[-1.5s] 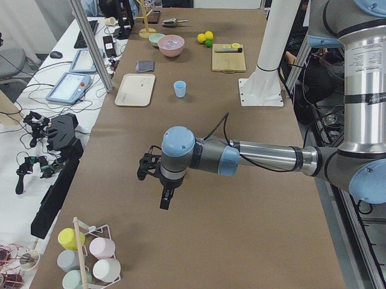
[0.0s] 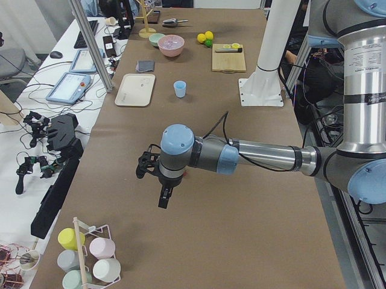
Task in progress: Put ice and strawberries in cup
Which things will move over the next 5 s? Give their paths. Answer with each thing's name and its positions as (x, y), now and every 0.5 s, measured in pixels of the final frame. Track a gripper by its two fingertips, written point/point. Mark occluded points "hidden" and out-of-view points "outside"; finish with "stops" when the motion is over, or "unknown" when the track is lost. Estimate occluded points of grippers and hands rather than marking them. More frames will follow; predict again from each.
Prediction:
robot's right gripper: outside outside outside outside (182, 1)/outside (177, 16)/(176, 10) (176, 31)/(173, 25) (172, 40)/(169, 34) (174, 46)/(170, 40) (175, 48)/(172, 42) (175, 48)/(172, 43)

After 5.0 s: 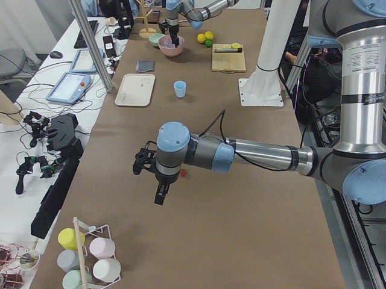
clear ice cube: hidden hidden hidden hidden (171, 43) (176, 58) (182, 73) hidden hidden hidden hidden
robot's right gripper: (175, 48)/(172, 43) (174, 47)/(173, 45) (172, 45)/(171, 43) (169, 40)/(168, 38) (170, 44)/(169, 43) (179, 64)/(179, 63) (182, 78)/(183, 77) (182, 82)/(182, 80) (181, 80)/(182, 75) (174, 51)/(174, 45) (168, 37)/(164, 32)

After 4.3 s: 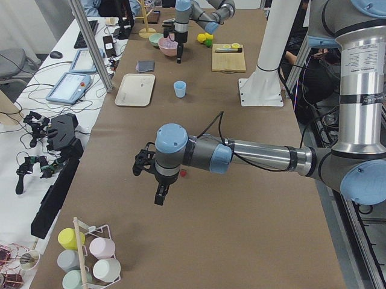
robot's right gripper: (177, 61)/(178, 55) (170, 40)/(167, 34) (167, 36)/(161, 31) (169, 41)/(162, 37) (172, 45)/(166, 41) (174, 48)/(167, 44) (175, 49)/(169, 45) (175, 50)/(169, 45) (174, 50)/(169, 46) stops

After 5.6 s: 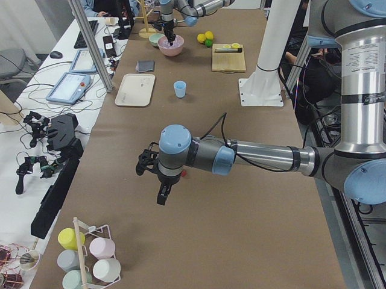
robot's right gripper: (170, 43)/(168, 41) (170, 35)/(168, 34) (176, 50)/(175, 49) (180, 72)/(180, 71) (180, 80)/(180, 79) (179, 82)/(179, 80) (176, 74)/(177, 68) (173, 49)/(172, 41) (171, 30)/(169, 22) (163, 36)/(160, 28) (164, 41)/(160, 33)

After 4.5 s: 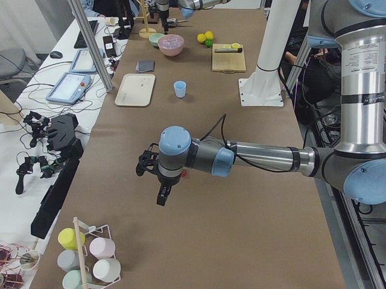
robot's right gripper: (163, 36)/(160, 27) (163, 41)/(160, 32) (166, 44)/(163, 36) (165, 44)/(163, 37) (165, 44)/(162, 37) (165, 44)/(162, 38) (164, 44)/(162, 38) (165, 44)/(162, 39) (164, 43)/(163, 40) (163, 40)/(162, 38) (163, 33)/(162, 30)

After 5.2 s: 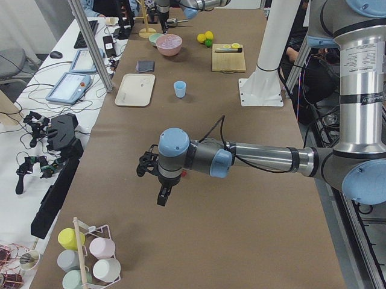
clear ice cube: (166, 33) (171, 49) (176, 64) (178, 73) (179, 79) (180, 83) hidden hidden hidden hidden hidden
robot's left gripper: (163, 202)/(171, 182) (163, 203)/(171, 183) (162, 203)/(170, 183) (161, 203)/(169, 182) (159, 203)/(167, 183) (156, 197)/(165, 178) (155, 178)/(164, 161) (172, 168)/(179, 153) (180, 176)/(186, 161) (180, 178)/(185, 167) (180, 173)/(182, 167)
robot's right gripper: (163, 32)/(162, 30) (167, 48)/(167, 46) (174, 68)/(174, 67) (176, 79)/(176, 77) (177, 82)/(177, 80) (177, 79)/(177, 73) (174, 54)/(174, 50) (173, 43)/(173, 39) stops

